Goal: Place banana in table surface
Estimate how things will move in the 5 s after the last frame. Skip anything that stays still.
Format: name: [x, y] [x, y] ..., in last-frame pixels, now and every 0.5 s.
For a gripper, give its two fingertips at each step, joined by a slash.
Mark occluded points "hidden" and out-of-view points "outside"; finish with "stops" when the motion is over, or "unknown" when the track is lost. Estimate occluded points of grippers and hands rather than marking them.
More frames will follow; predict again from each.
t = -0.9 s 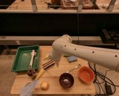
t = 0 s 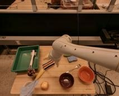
yellow banana: [40, 74] [40, 74] [40, 74] [40, 74] [40, 74] [40, 75] [40, 75] [40, 75] [42, 77] [43, 73] [44, 67]
robot's right gripper: [56, 66]/[44, 61] [56, 66]/[44, 61] [56, 66]/[44, 61] [55, 68]/[43, 62] [53, 74]/[42, 69] [48, 78]/[37, 73] [46, 77]/[35, 72] [46, 77]/[38, 73] [43, 76]/[41, 75] [43, 72]/[42, 72] [45, 65]/[45, 64]

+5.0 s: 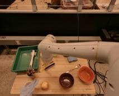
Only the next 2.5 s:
yellow banana: [44, 67] [47, 64] [49, 67] [50, 69] [52, 71] [53, 73]
robot's right gripper: [45, 65]/[45, 64] [48, 61]/[47, 60] [50, 64]/[49, 63] [55, 72]/[53, 70] [58, 74]/[50, 69] [58, 73]/[47, 66]

